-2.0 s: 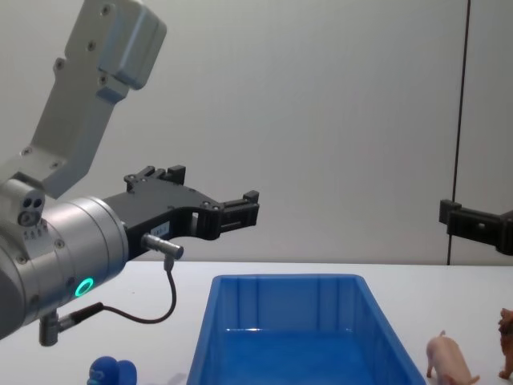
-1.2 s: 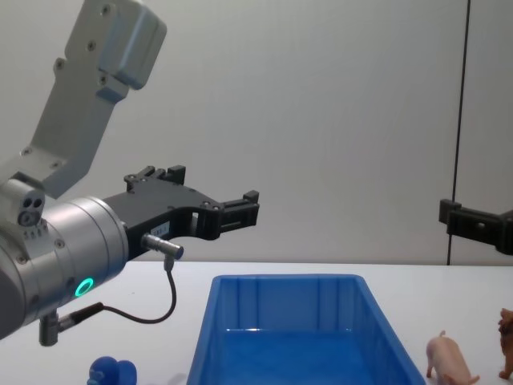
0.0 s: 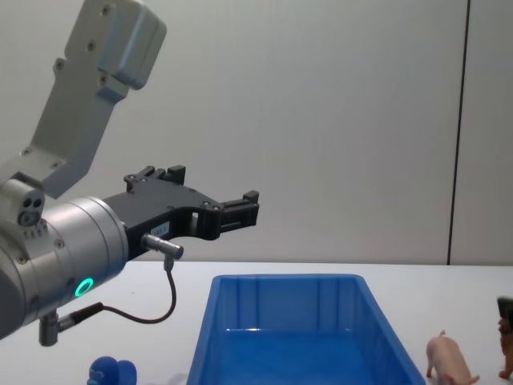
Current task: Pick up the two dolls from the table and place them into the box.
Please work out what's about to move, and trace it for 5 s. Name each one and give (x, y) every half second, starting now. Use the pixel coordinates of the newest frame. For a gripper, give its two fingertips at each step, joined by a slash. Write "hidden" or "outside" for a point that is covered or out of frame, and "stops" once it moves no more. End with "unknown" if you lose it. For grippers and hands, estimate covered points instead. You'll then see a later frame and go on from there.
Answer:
brown toy lion: (508, 345) (508, 345) (508, 345) (502, 313) (491, 259) (416, 288) (341, 316) (289, 337) (270, 344) (262, 347) (262, 347)
robot's right gripper: (501, 311)/outside (500, 364)/outside outside (507, 355)/outside (481, 279)/(502, 275) (406, 239)/(426, 234) (337, 263)/(363, 254) (316, 282)/(367, 262) (369, 277)/(426, 257) (419, 310)/(477, 287) (436, 370)/(494, 342)

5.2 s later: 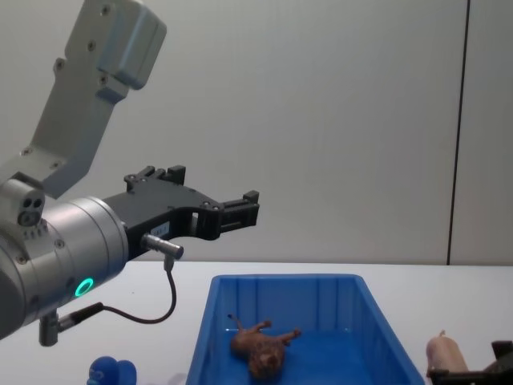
pink toy pig: (450, 363) (450, 363) (440, 361) (435, 329) (419, 242) (365, 273) (309, 357) (280, 381) stops
robot's left gripper: (178, 173)/(247, 196) (178, 173)/(247, 196) (178, 173)/(247, 196) (178, 173)/(247, 197) (178, 173)/(247, 197) (178, 173)/(247, 197) (178, 173)/(247, 197) (178, 173)/(247, 196) (177, 176)/(246, 200) (140, 212)/(212, 234) (91, 263)/(165, 284)
robot's right gripper: (436, 383)/(494, 356) outside/(479, 365) outside/(457, 381) (428, 356)/(451, 349) (410, 267)/(433, 262) (361, 263)/(383, 257) (324, 306)/(370, 286) (357, 297)/(414, 271) (391, 289)/(447, 264) (402, 285)/(457, 261) (406, 284)/(460, 260)

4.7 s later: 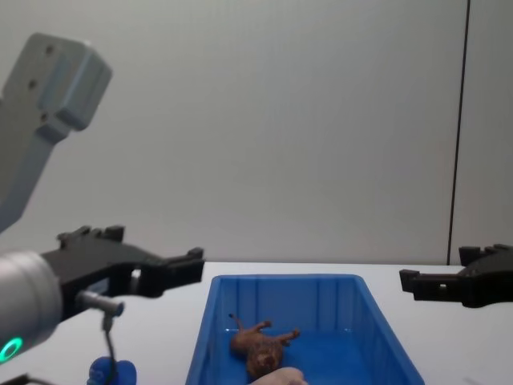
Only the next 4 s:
blue rubber duck: (112, 375) (112, 375) (112, 375) (109, 374) (106, 372) (103, 367) (132, 287) (203, 224) (337, 359)
robot's left gripper: (117, 234)/(191, 254) (83, 283)/(156, 304) (83, 329)/(149, 352) (83, 355)/(145, 379) (87, 364)/(130, 382) (94, 362)/(124, 375) (128, 281)/(151, 292) (198, 216)/(224, 228) (234, 185)/(283, 205)

